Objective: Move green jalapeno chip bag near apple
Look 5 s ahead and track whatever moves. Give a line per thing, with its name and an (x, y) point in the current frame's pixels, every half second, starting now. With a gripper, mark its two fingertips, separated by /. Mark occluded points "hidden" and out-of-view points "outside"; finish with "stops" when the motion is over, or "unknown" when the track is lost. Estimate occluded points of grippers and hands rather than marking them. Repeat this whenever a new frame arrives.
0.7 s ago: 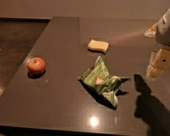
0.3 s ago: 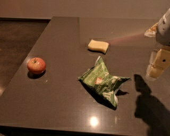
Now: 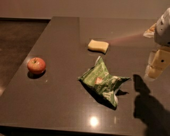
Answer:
green jalapeno chip bag: (103, 82) (103, 82) (103, 82) (103, 82) (103, 82) (102, 84) (96, 81) (87, 75) (75, 68) (68, 66) (66, 68)
robot gripper: (149, 79)/(144, 35) (137, 84)/(134, 41) (124, 89)/(123, 47) (112, 94)/(112, 52) (104, 94)/(103, 57) (97, 91)/(97, 65) (91, 84)/(91, 71) (82, 76)/(83, 71) (70, 69)/(71, 64) (63, 67)/(65, 62) (61, 69)/(62, 64)

